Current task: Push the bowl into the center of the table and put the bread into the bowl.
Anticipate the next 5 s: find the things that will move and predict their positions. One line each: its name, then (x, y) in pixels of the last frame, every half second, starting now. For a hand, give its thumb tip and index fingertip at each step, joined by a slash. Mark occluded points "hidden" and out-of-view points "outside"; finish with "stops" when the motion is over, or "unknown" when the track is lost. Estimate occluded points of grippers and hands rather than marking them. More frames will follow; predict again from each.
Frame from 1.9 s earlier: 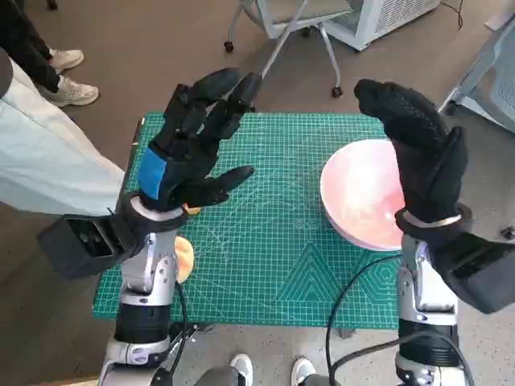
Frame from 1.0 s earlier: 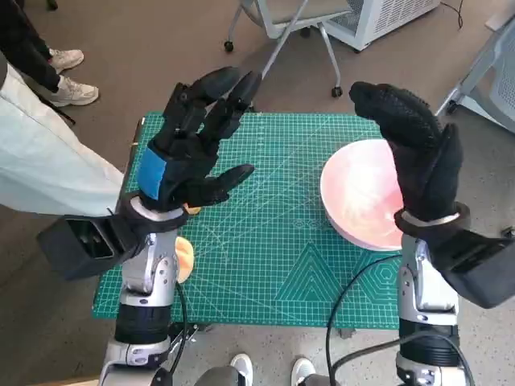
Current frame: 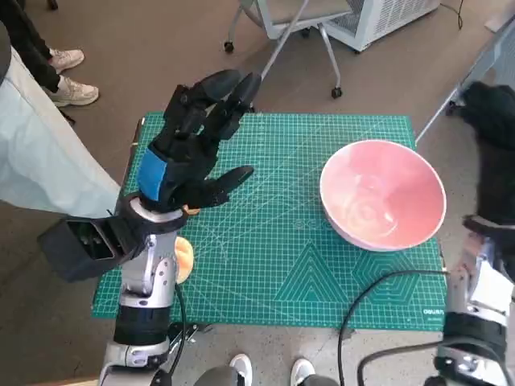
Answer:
pink bowl: (383, 195) (383, 195) (383, 195) (378, 195) (352, 195) (330, 196) (308, 197) (288, 197) stops
left robot hand: (252, 169)/(257, 76) (250, 168)/(253, 76) (248, 167)/(250, 76) (245, 168)/(245, 76) (238, 170)/(236, 79) (233, 174)/(228, 83) (230, 177)/(224, 86) (230, 178)/(223, 89) (229, 180)/(222, 93) (231, 178)/(223, 91) (240, 170)/(235, 79)
right robot hand: (513, 129)/(468, 88) (513, 144)/(478, 120) (512, 158)/(475, 147) (488, 164)/(445, 157) (456, 154)/(416, 148) (432, 146)/(393, 140) (411, 136)/(371, 131) (394, 126)/(354, 122) (406, 118)/(364, 114) (418, 93)/(371, 82) (414, 106)/(341, 80)

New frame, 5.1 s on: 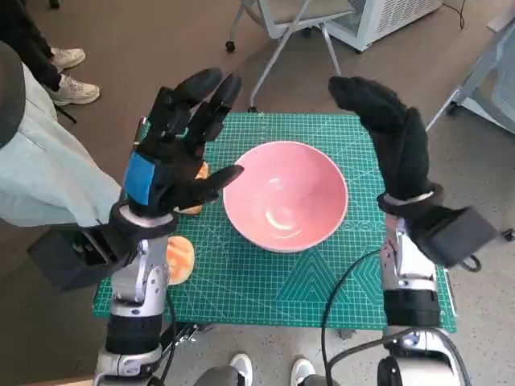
left robot hand: (242, 168)/(237, 76) (245, 170)/(245, 76) (247, 171)/(252, 75) (179, 165)/(175, 76) (125, 178)/(142, 91) (135, 180)/(151, 98) (156, 172)/(158, 97) (185, 173)/(169, 118) (197, 175)/(178, 125) (201, 180)/(181, 133) (205, 186)/(184, 145)
right robot hand: (413, 110)/(333, 82) (403, 116)/(323, 89) (393, 121)/(314, 96) (394, 123)/(313, 97) (399, 125)/(317, 96) (399, 125)/(318, 96) (399, 125)/(319, 96) (399, 123)/(319, 96) (401, 123)/(321, 96) stops

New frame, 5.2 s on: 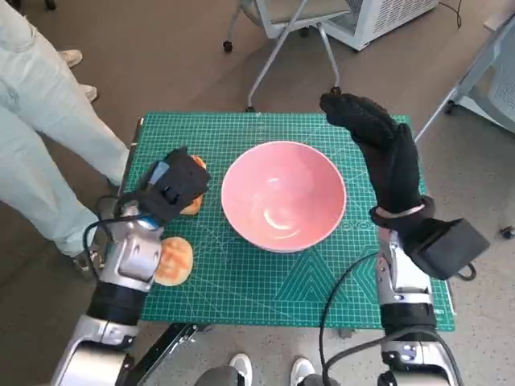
long bread roll: (187, 185) (190, 182) (193, 179) (193, 180) (188, 182) (182, 162) (197, 150) (223, 149) (269, 183) (279, 211) (281, 203)
left robot hand: (207, 189)/(186, 150) (206, 193)/(193, 148) (204, 192)/(193, 144) (200, 190)/(197, 146) (194, 186)/(196, 149) (194, 168)/(189, 126) (211, 162)/(208, 113) (236, 167)/(241, 114) (275, 203)/(298, 158) (266, 230)/(300, 183) (219, 233)/(254, 170)
right robot hand: (403, 125)/(323, 99) (405, 126)/(324, 100) (408, 127)/(327, 101) (410, 129)/(329, 102) (410, 130)/(330, 102) (407, 131)/(328, 103) (407, 131)/(327, 103) (409, 132)/(328, 103) (411, 135)/(330, 105) (417, 137)/(336, 106) (416, 139)/(336, 107)

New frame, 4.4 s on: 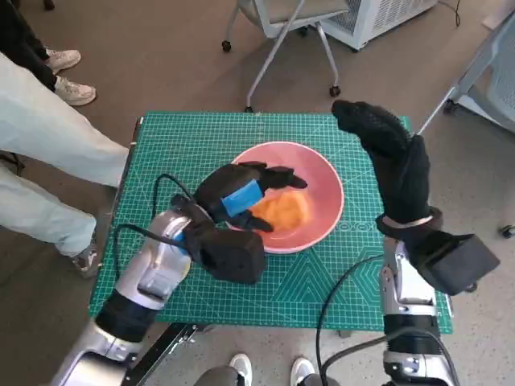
long bread roll: (279, 212) (280, 204) (282, 195) stops
round bread bun: (171, 261) (171, 261) (171, 261) (171, 261) (171, 261) (171, 261) (171, 261) (171, 262) (167, 263) (160, 264) (162, 237)
left robot hand: (272, 229)/(306, 185) (225, 232)/(260, 172) (178, 236)/(214, 158) (163, 255)/(203, 183) (147, 275)/(193, 207) (132, 294)/(182, 232) (150, 289)/(203, 236) (157, 290)/(206, 242) (155, 288)/(199, 249) (151, 284)/(189, 255) (152, 257)/(190, 228)
right robot hand: (418, 137)/(336, 105) (416, 138)/(336, 107) (414, 140)/(336, 108) (412, 139)/(332, 108) (410, 138)/(329, 109) (407, 137)/(326, 109) (412, 135)/(331, 109) (412, 136)/(331, 109) (413, 136)/(332, 108) stops

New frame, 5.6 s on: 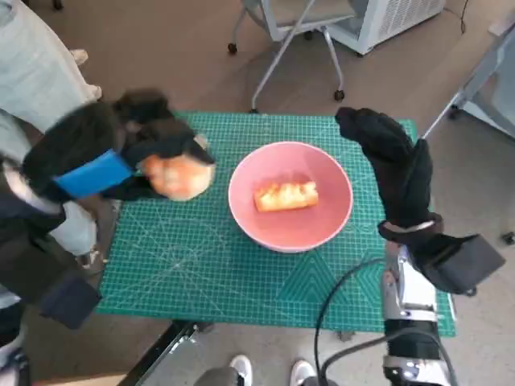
round bread bun: (179, 168) (219, 173) (258, 177) (291, 186) (296, 208) (292, 219) (284, 221) stops
left robot hand: (163, 194)/(213, 162) (203, 196)/(255, 164) (242, 198)/(297, 166) (273, 200)/(331, 165) (266, 199)/(323, 138) (253, 182)/(297, 87) (237, 164)/(266, 51) (221, 165)/(245, 46) (216, 169)/(242, 53) (220, 172)/(244, 56) (220, 172)/(244, 59)
right robot hand: (422, 141)/(340, 113) (437, 145)/(353, 113) (451, 149)/(365, 113) (463, 153)/(376, 113) (469, 150)/(380, 110) (477, 138)/(382, 94) (481, 123)/(378, 75) (482, 114)/(374, 66) (481, 110)/(372, 64) (479, 113)/(371, 66) (477, 117)/(371, 68)

